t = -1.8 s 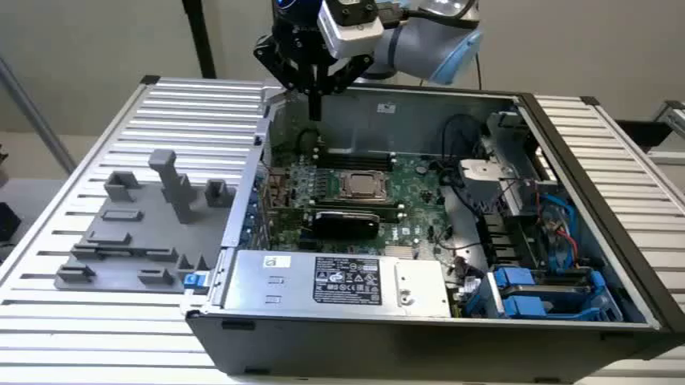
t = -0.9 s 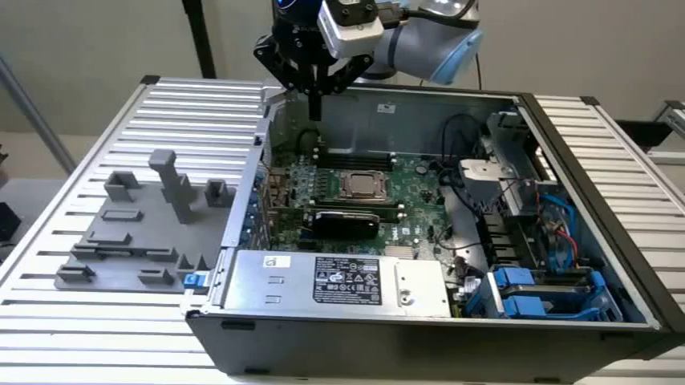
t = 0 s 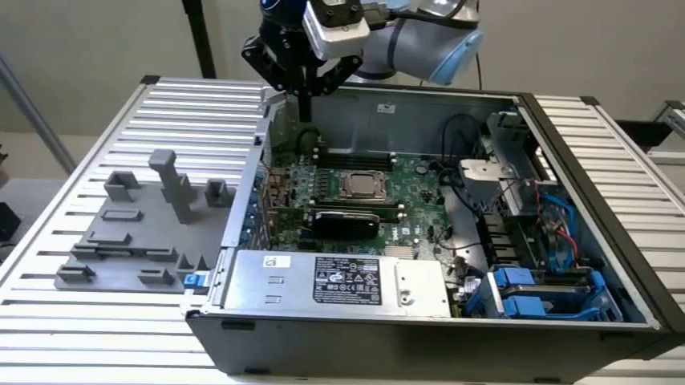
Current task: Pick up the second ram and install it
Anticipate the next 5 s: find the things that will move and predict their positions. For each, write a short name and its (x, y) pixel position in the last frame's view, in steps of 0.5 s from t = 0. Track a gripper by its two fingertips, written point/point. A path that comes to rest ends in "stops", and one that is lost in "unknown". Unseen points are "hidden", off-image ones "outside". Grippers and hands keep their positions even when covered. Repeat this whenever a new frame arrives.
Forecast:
gripper: (307, 120)/(307, 120) (289, 123)/(289, 123) (269, 126)/(269, 126) (250, 129)/(250, 129) (229, 131)/(229, 131) (209, 132)/(209, 132) (189, 133)/(189, 133) (168, 134)/(168, 134) (149, 135)/(149, 135) (130, 137)/(130, 137) (111, 140)/(111, 140)

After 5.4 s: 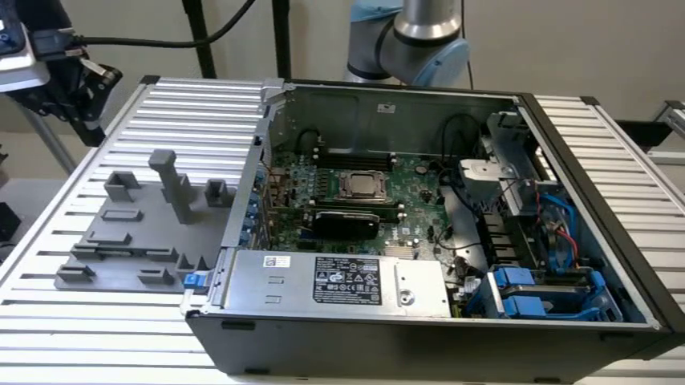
gripper: (97, 143)/(97, 143) (83, 148)/(83, 148) (83, 149)/(83, 149) (83, 149)/(83, 149) (83, 149)/(83, 149) (83, 150)/(83, 150) (84, 152)/(84, 152) (85, 154)/(85, 154) (86, 156)/(86, 156) (87, 159)/(87, 159) (88, 161)/(88, 161)

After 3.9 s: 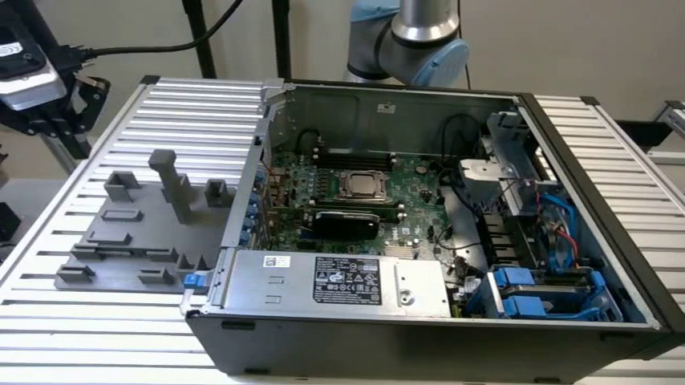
gripper: (86, 156)/(86, 156) (87, 158)/(87, 158) (87, 161)/(87, 161) (88, 163)/(88, 163) (89, 166)/(89, 166) (90, 168)/(90, 168) (91, 171)/(91, 171) (91, 172)/(91, 172) stops

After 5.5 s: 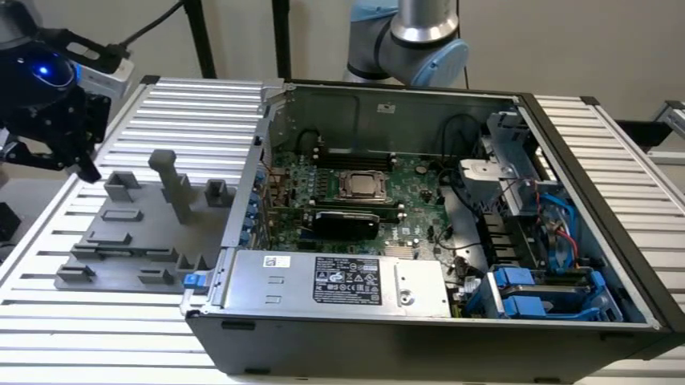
gripper: (93, 180)/(93, 180) (96, 181)/(96, 181) (97, 183)/(97, 183) (99, 186)/(99, 186) (101, 191)/(101, 191) (101, 198)/(101, 198) (102, 204)/(102, 204) (109, 197)/(96, 219) (116, 186)/(88, 235) (118, 191)/(92, 241) (121, 197)/(94, 247)

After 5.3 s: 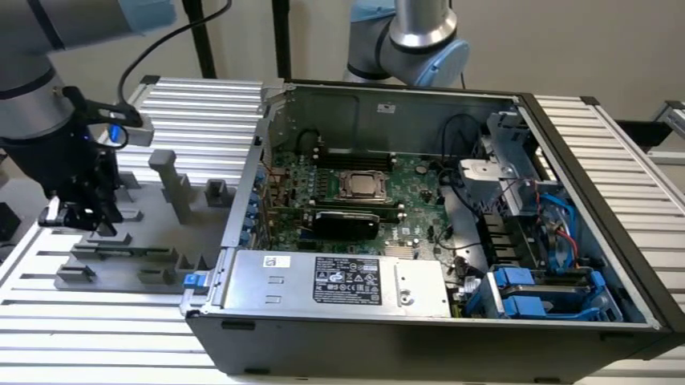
gripper: (122, 200)/(96, 250) (125, 206)/(100, 256) (127, 211)/(103, 261) (130, 213)/(106, 264) (132, 215)/(108, 266) (133, 216)/(109, 267) (134, 217)/(110, 268) (135, 219)/(112, 270) stops

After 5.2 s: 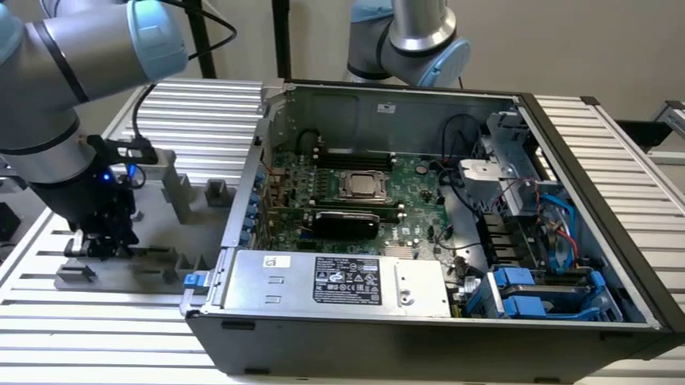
gripper: (137, 221)/(115, 272) (137, 221)/(115, 272) (137, 222)/(115, 274) (130, 252)/(130, 252) stops

